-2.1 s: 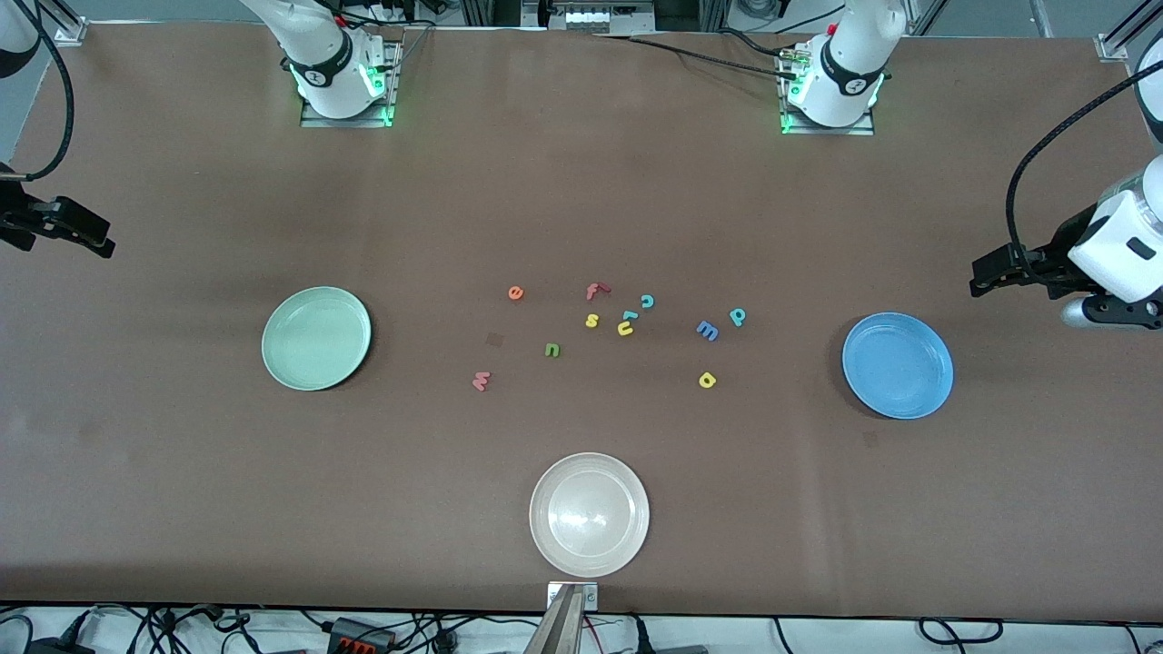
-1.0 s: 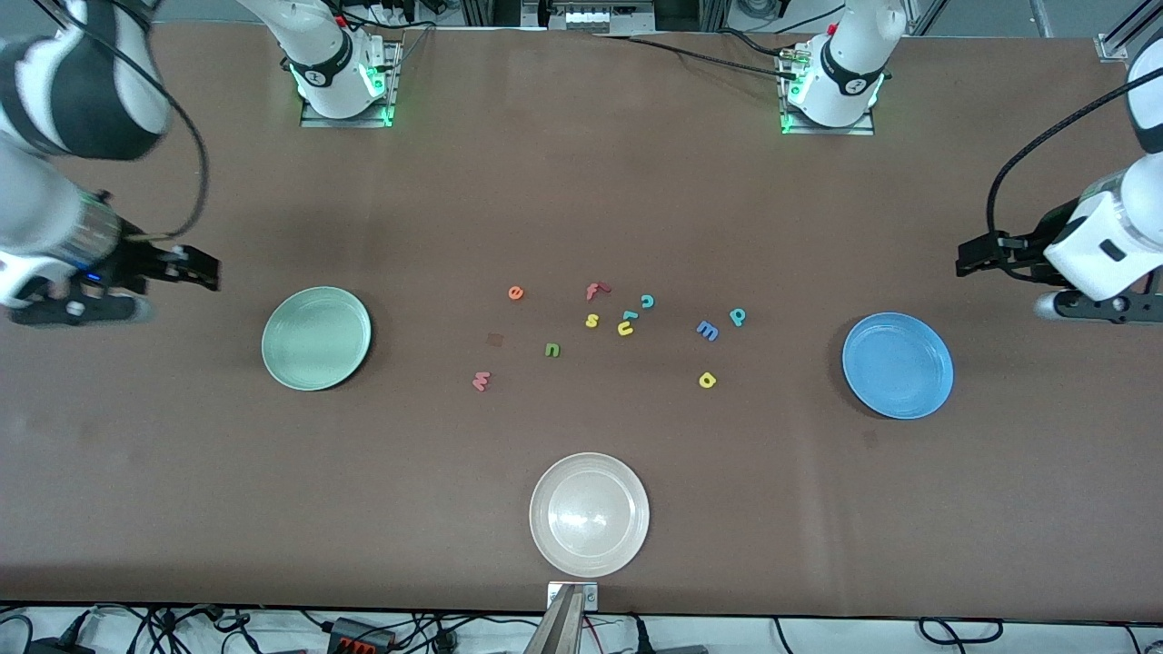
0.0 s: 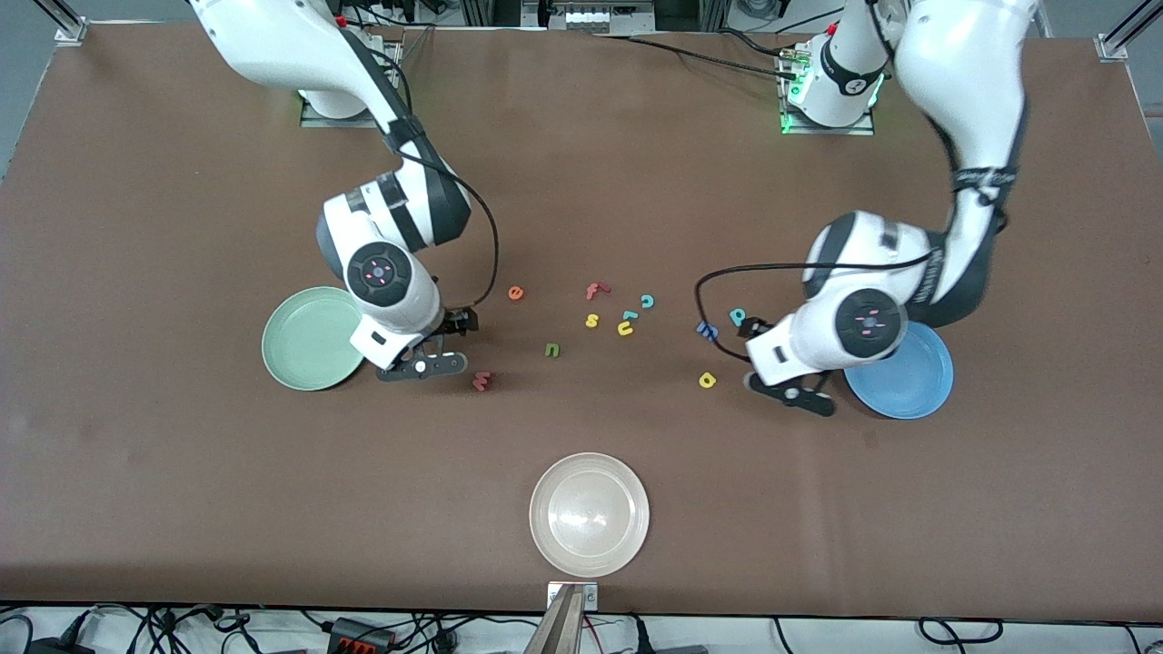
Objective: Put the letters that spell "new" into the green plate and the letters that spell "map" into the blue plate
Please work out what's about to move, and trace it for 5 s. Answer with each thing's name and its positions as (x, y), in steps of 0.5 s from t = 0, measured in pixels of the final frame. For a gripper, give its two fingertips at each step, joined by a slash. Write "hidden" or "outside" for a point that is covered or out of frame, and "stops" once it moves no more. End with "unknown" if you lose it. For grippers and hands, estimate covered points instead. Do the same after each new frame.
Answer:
red letter w: (482, 380) (482, 380) (482, 380) (482, 380) (482, 380) (482, 380) hidden (338, 322) (332, 332) stops
yellow letter a: (707, 380) hidden hidden hidden hidden hidden hidden hidden hidden hidden (863, 371)
robot's left gripper: (750, 338)/(801, 357) (685, 362)/(721, 396) (692, 365)/(720, 394) (693, 368)/(718, 393) (699, 378)/(709, 388) (750, 366)/(762, 376) (867, 369)/(881, 376) (863, 362)/(880, 370) (831, 349)/(877, 363) (749, 336)/(797, 323) (704, 346)/(739, 317)
robot's right gripper: (408, 338)/(459, 332) (427, 355)/(474, 368) (446, 363)/(489, 382) (456, 364)/(494, 382) (463, 367)/(489, 379) (472, 372)/(483, 377) (417, 352)/(430, 356) (329, 312)/(343, 314) (315, 324)/(328, 325) (310, 336)/(335, 339) (345, 322)/(396, 325)

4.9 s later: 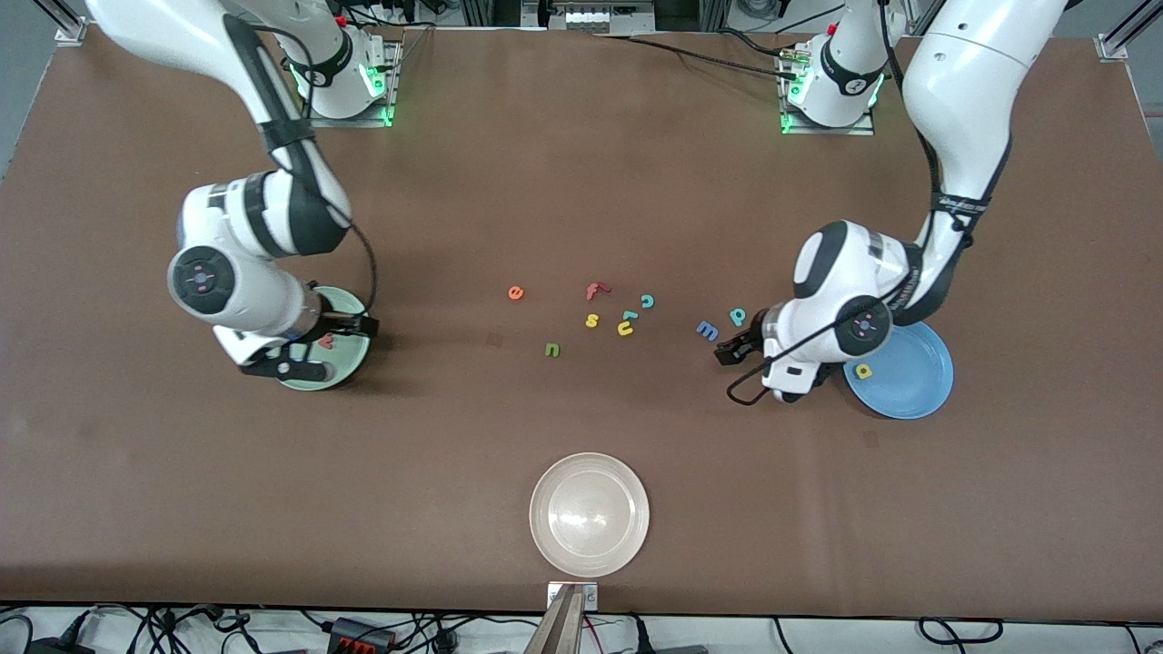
blue letter m: (707, 331) hidden hidden hidden hidden hidden hidden hidden hidden (887, 351) (887, 351)
robot's left gripper: (718, 348)/(756, 320) (679, 332)/(707, 306) (693, 341)/(715, 318) (698, 336)/(706, 326) (727, 337)/(737, 329) (799, 343)/(813, 341) (890, 349)/(905, 349) (884, 347)/(903, 349) (837, 334)/(887, 344) (779, 315)/(829, 323) (723, 315)/(769, 312)
robot's right gripper: (320, 327)/(371, 331) (431, 306)/(479, 310) (468, 297)/(508, 309) (500, 288)/(524, 296) (502, 289)/(524, 297) (506, 290)/(523, 296) (508, 297)/(521, 302) (386, 330)/(400, 333) (328, 335)/(343, 337) (335, 331)/(349, 333) (339, 344)/(386, 346)

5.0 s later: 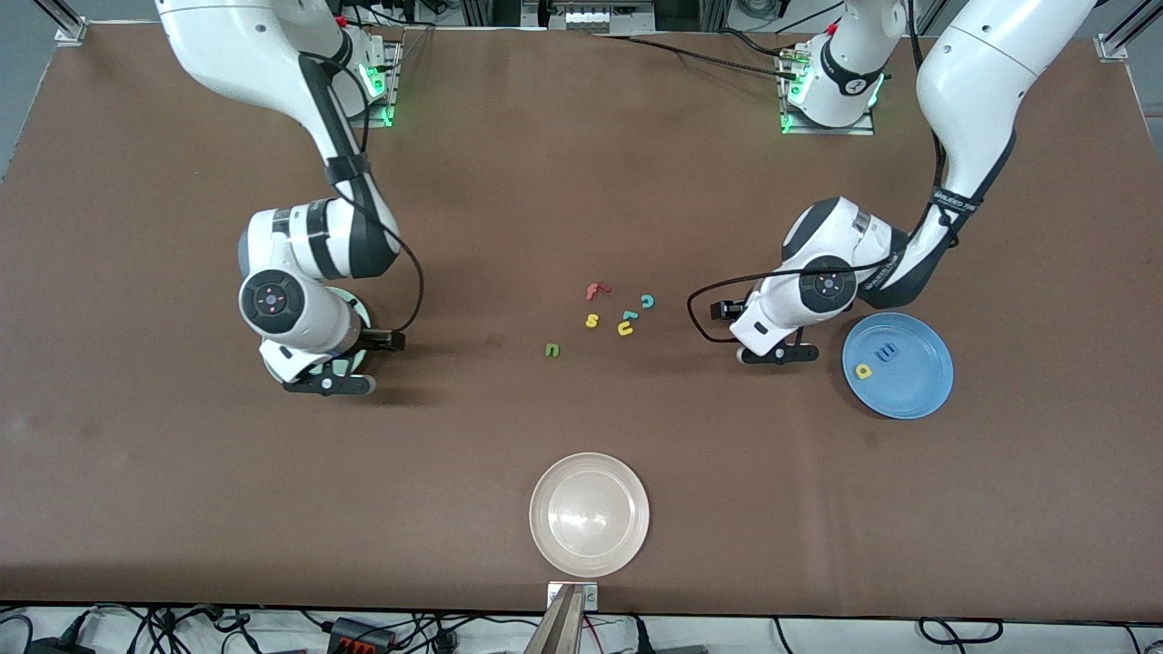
green letter n: (552, 349) (552, 349) (552, 349) hidden hidden hidden hidden hidden hidden hidden (314, 340)
robot's left gripper: (721, 314)/(767, 312) (723, 313)/(753, 311) (727, 315)/(743, 314) (752, 317)/(766, 316) (863, 344)/(880, 345) (889, 358)/(905, 361) (883, 373)/(934, 384) (910, 344)/(975, 351) (937, 305)/(1009, 309) (963, 291)/(1034, 289) (958, 261)/(1028, 264)
robot's right gripper: (343, 345)/(392, 347) (442, 343)/(490, 341) (503, 346)/(544, 349) (533, 333)/(566, 338) (535, 344)/(563, 348) (542, 349)/(560, 351) (523, 356)/(536, 358) (359, 345)/(372, 345) (287, 327)/(301, 326) (286, 340)/(300, 338) (295, 335)/(328, 332)

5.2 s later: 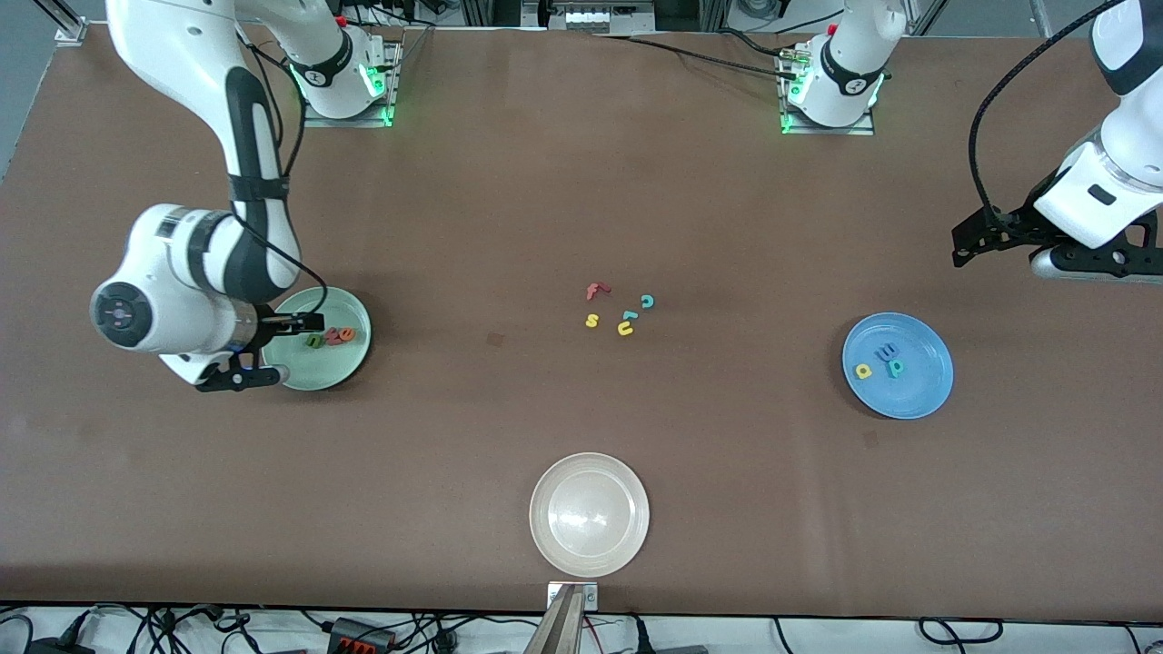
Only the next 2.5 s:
robot's right gripper: (273, 331)/(318, 326) (258, 339)/(310, 335) (241, 330)/(296, 332) (86, 288)/(153, 294) (19, 258)/(89, 267) (31, 249)/(101, 256)

